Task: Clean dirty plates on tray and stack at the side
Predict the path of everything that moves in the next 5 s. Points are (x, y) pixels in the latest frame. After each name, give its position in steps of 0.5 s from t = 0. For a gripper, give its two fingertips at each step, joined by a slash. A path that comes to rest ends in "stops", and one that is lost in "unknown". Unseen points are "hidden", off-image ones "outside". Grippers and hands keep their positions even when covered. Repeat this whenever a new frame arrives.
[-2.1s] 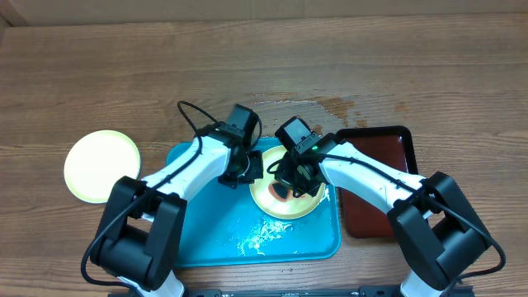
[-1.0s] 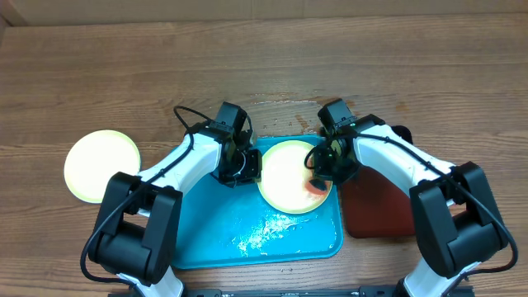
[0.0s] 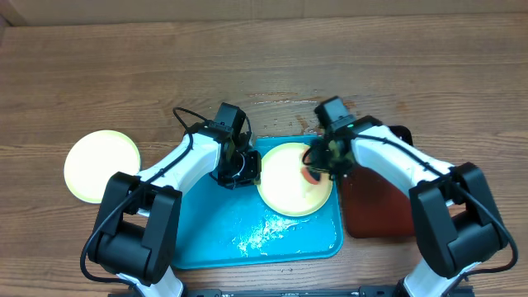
yellow plate: (295, 179) (295, 180) (295, 182) (295, 183) (295, 184) (295, 185) (295, 184) (295, 184) (296, 175) (296, 162) (296, 157)
red and dark green sponge: (314, 173) (311, 177) (307, 180) (304, 184) (296, 194) (290, 195) (298, 178) (324, 166) (361, 154) (377, 166) (368, 190)
robot's left gripper: (258, 182)/(258, 182) (259, 183)/(259, 183) (259, 183)/(259, 183) (259, 184)/(259, 184) (258, 184)/(259, 184) (258, 184)/(259, 184) (258, 184)/(259, 184) (258, 184)/(259, 184) (259, 178)/(259, 178) (257, 166)/(258, 166) (258, 157)/(258, 157)
robot's right gripper: (321, 172)/(322, 172) (298, 202)/(298, 202) (278, 186)/(278, 186) (314, 183)/(314, 183) (311, 194)/(311, 194) (291, 194)/(291, 194) (308, 176)/(308, 176) (313, 147)/(313, 147) (377, 142)/(377, 142) (381, 172)/(381, 172) (357, 186)/(387, 196)

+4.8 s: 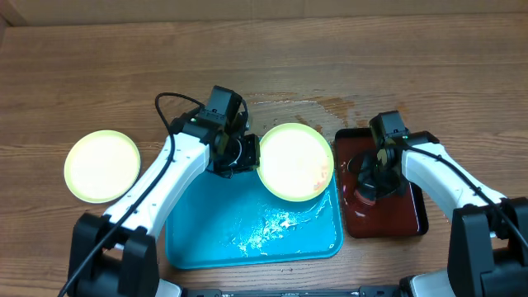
yellow plate: (295, 162) (297, 153) (303, 153) (330, 147) (358, 141) (367, 142) (371, 146) (375, 150) (376, 143) (375, 132) (376, 127)
robot's left gripper: (257, 164)/(257, 164) (258, 156)/(258, 156) (259, 156)/(260, 156) (298, 138)/(298, 138) (320, 131)/(320, 131) (341, 122)/(341, 122) (351, 121)/(351, 121) (365, 128)/(365, 128) (374, 120)/(374, 120) (381, 110)/(381, 111) (382, 105)/(382, 105)
robot's right gripper: (373, 191)/(373, 191) (354, 180)/(392, 192) (391, 124)/(435, 142) (420, 73)/(473, 97) (465, 50)/outside (450, 56)/(517, 65) (452, 50)/(519, 58) stops

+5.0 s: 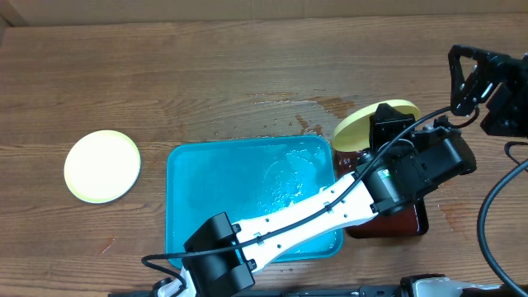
yellow plate: (376, 127) (383, 133) (388, 155) (377, 98) (378, 148) (361, 155) (279, 123) (197, 91) (135, 134) (82, 168) (110, 161)
robot's left gripper: (382, 105)/(382, 105) (385, 110)/(385, 110) (388, 130)/(388, 130) (373, 86)/(373, 86) (375, 126)/(375, 126) (339, 117)/(340, 117) (237, 87)/(237, 86) (155, 106)/(155, 106) (105, 169)/(105, 169) (73, 205)/(73, 205) (102, 194)/(102, 194)
robot's right gripper: (452, 49)/(520, 56) (452, 50)/(519, 58) (451, 50)/(519, 58) (452, 50)/(519, 58) (451, 50)/(519, 58) (451, 50)/(519, 58) (444, 54)/(509, 62) (439, 54)/(503, 62) stops

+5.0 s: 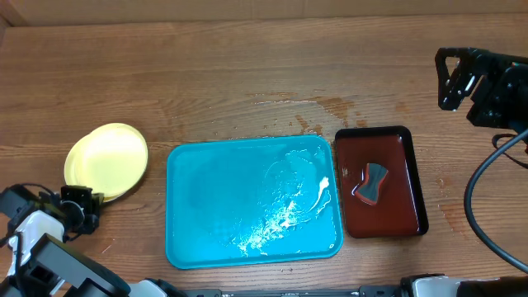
yellow plate: (110, 161) (104, 163) (101, 171) stops
robot's left gripper: (102, 194)/(102, 194) (102, 200)/(102, 200) (94, 215)/(94, 202) (73, 198)/(76, 164) (69, 132)/(100, 116) (87, 127)/(139, 128) (92, 132)/(141, 131) stops

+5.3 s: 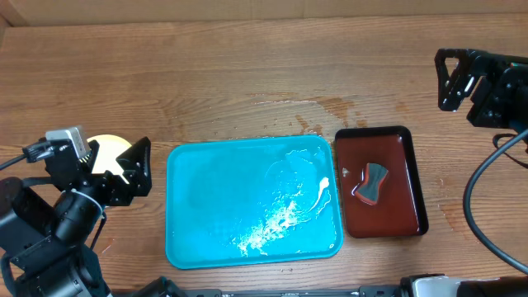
robot's left gripper: (100, 143)/(146, 140) (126, 107)/(179, 121) (67, 112)/(154, 131) (114, 153)/(180, 166) (139, 158)/(194, 171) (150, 160)/(199, 172) (153, 173)/(194, 174) stops
robot's right gripper: (438, 54)/(504, 61) (438, 55)/(504, 61) (438, 55)/(504, 61) (438, 55)/(503, 61) (438, 55)/(503, 61) (438, 55)/(503, 61) (438, 55)/(503, 61) (438, 55)/(503, 61) (438, 55)/(503, 61) (438, 55)/(503, 61) (481, 82)/outside

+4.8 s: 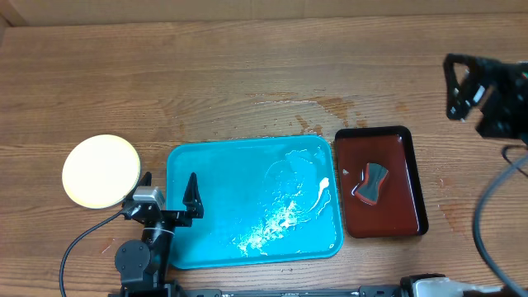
robot's right gripper: (450, 59)/(518, 66) (522, 155)/outside (476, 158)/outside (419, 151)/(467, 146) (410, 159)/(449, 152) (406, 159)/(440, 151) (405, 161)/(436, 152) (390, 160)/(420, 163) (383, 166)/(414, 170) (377, 169)/(413, 168) (373, 171)/(415, 166)

